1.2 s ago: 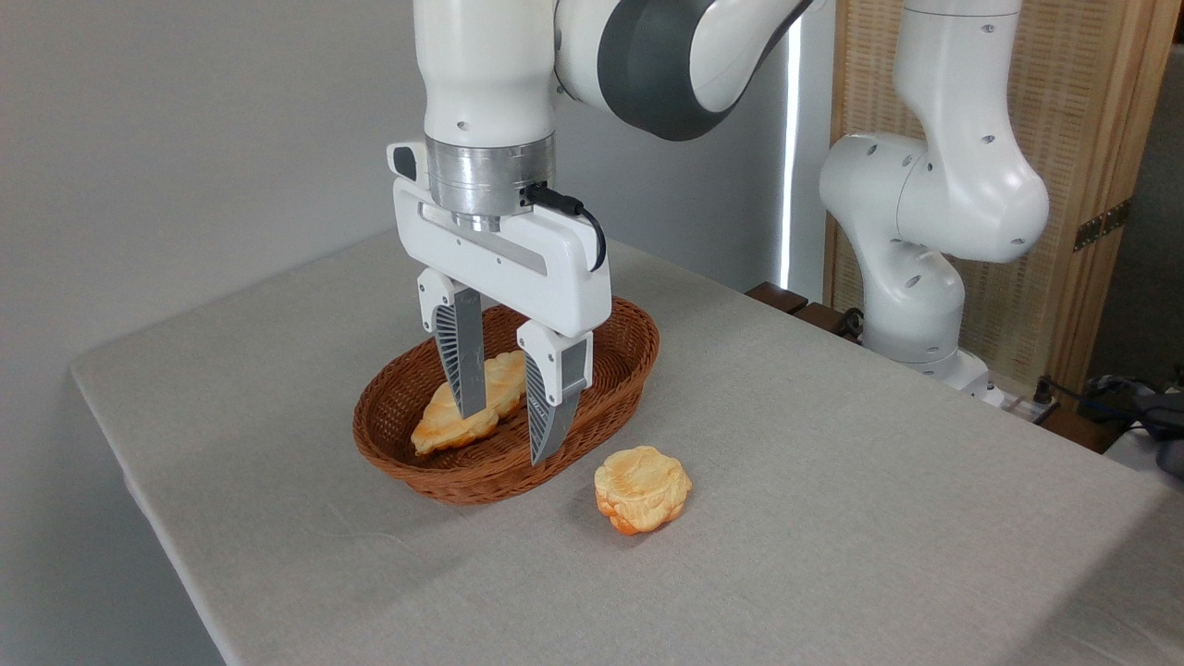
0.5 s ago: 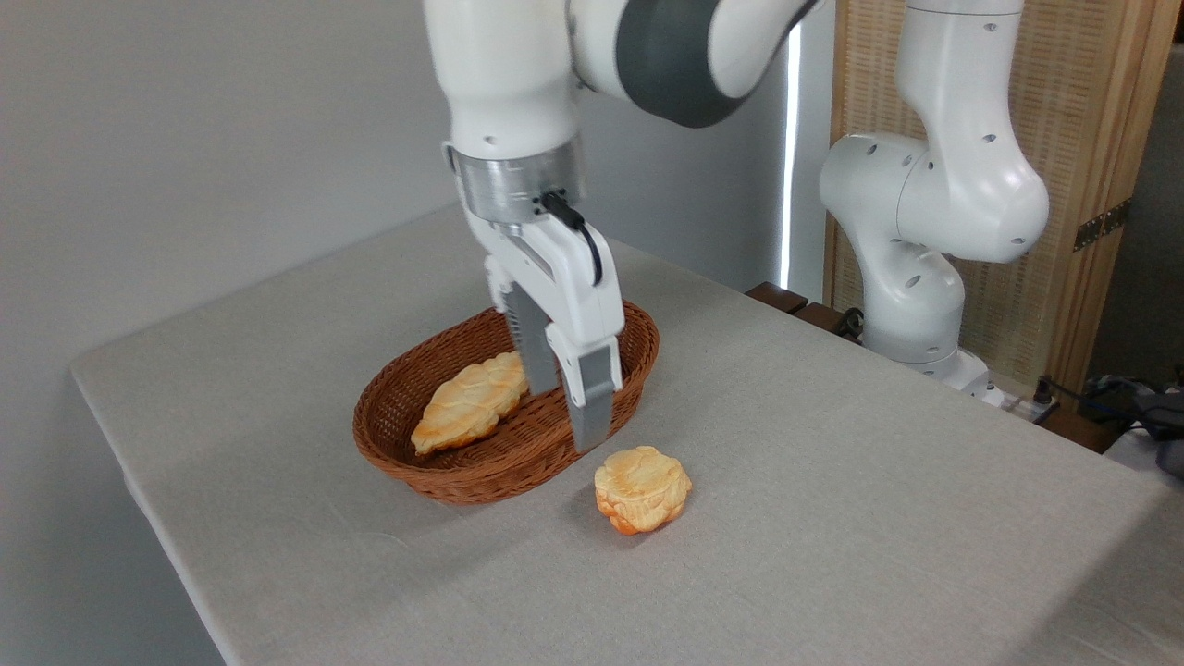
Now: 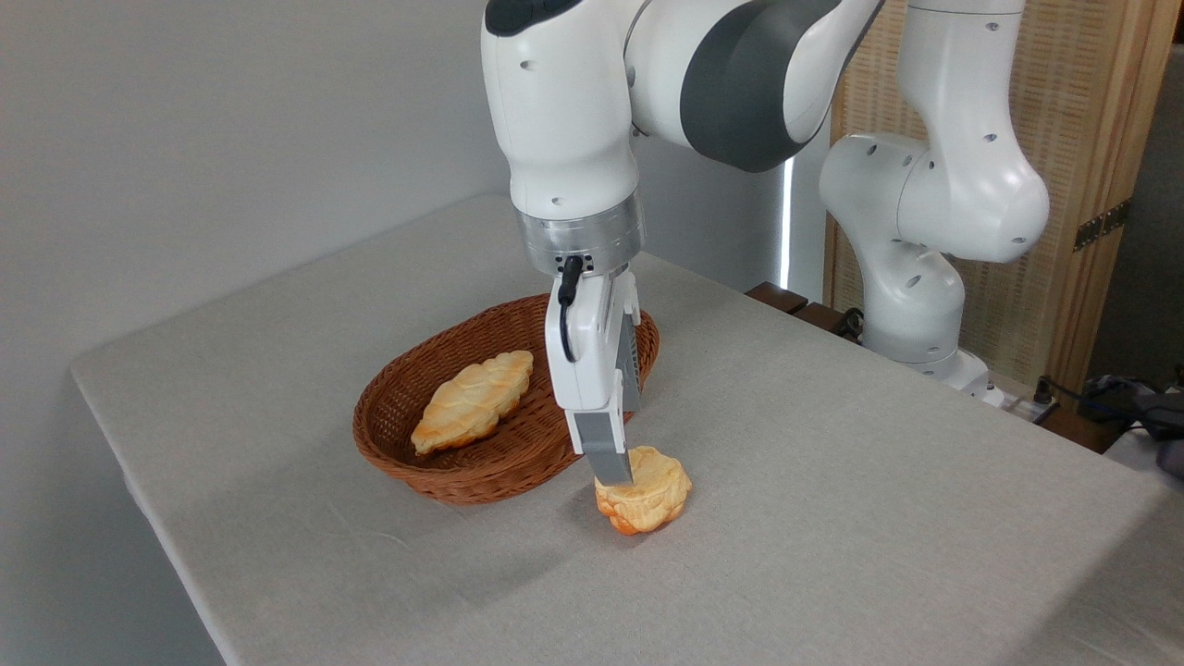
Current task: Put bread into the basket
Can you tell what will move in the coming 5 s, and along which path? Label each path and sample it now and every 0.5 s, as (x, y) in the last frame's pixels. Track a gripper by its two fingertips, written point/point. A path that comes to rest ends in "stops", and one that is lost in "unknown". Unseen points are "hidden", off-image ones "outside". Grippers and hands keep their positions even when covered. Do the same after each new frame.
round golden bread roll: (642, 488) (642, 488) (636, 490) (634, 492) (636, 494) (625, 472) (582, 424) (528, 385) (524, 396) (531, 418) (531, 418)
robot gripper: (616, 485)/(631, 411) (649, 501)/(673, 427) (641, 512)/(666, 436) (636, 525)/(663, 450) (641, 521)/(661, 467) (633, 488)/(647, 450) (590, 435)/(601, 400) (538, 391)/(541, 353) (535, 392)/(529, 342) (545, 406)/(523, 350) (557, 414)/(498, 364)

